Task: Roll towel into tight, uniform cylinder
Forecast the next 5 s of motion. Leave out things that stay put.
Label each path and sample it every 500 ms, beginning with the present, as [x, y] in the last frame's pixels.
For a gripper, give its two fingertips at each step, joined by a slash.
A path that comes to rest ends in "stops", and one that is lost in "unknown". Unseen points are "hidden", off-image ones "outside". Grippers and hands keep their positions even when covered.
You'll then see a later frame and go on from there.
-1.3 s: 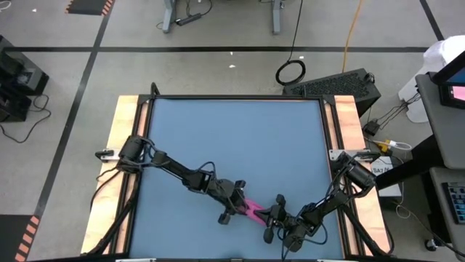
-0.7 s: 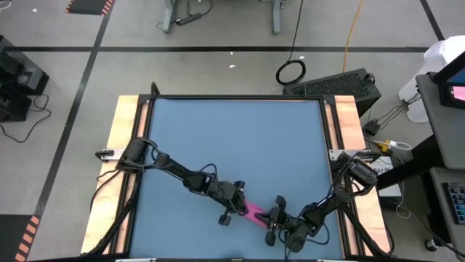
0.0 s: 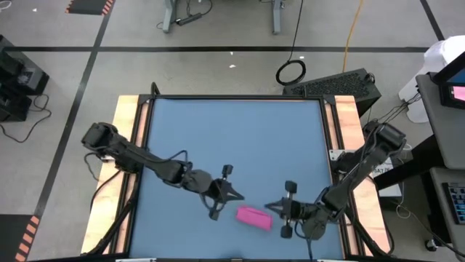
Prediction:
robot's left gripper: [245, 198]/[245, 198] [228, 175]/[228, 175] [216, 168]/[216, 168] [211, 160]/[211, 160] [202, 159]/[202, 160] [196, 158]/[196, 159] [190, 159]/[190, 159] [183, 159]/[183, 159] stops
robot's right gripper: [265, 207]/[265, 207] [277, 174]/[277, 173] [281, 166]/[281, 166] [281, 166]/[281, 166] [282, 165]/[282, 165] [287, 165]/[287, 165] [293, 166]/[293, 166] [295, 169]/[295, 168] [294, 167]/[293, 166] stops

